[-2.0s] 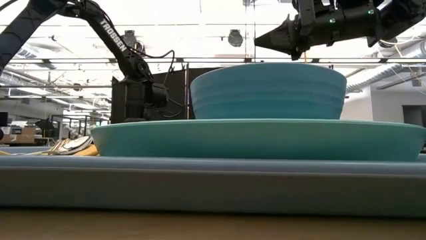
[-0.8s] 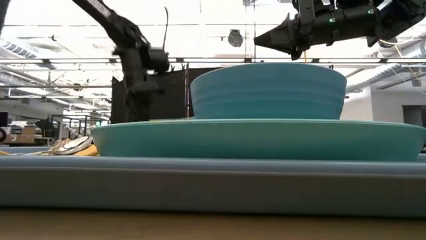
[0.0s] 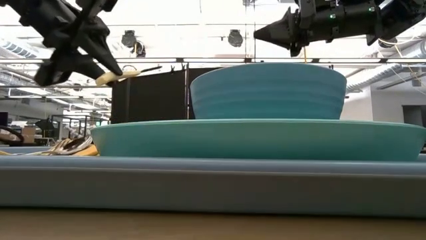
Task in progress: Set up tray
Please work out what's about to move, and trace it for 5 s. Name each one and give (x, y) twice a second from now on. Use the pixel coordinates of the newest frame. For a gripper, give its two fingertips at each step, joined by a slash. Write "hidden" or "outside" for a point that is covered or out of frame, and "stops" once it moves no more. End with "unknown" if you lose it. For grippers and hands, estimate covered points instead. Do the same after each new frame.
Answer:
wooden-handled knife: (126, 75) (103, 90) (53, 107) (37, 134) (42, 141) (44, 151) stops
robot's left gripper: (115, 82)/(119, 76) (93, 97)/(102, 87) (28, 113)/(44, 103) outside/(10, 130) outside/(17, 139) (12, 153)/(48, 137) (112, 18)/outside (82, 19)/(78, 5) (84, 72)/(74, 61) (98, 63)/(85, 53) (105, 69)/(94, 59)
robot's right gripper: (255, 31)/(255, 31) (254, 25)/(254, 25) (255, 18)/(255, 18) (255, 14)/(255, 14) (255, 13)/(255, 13) (255, 13)/(255, 13) (266, 1)/(266, 1) outside outside (342, 26)/(342, 26) (334, 49)/(334, 49)

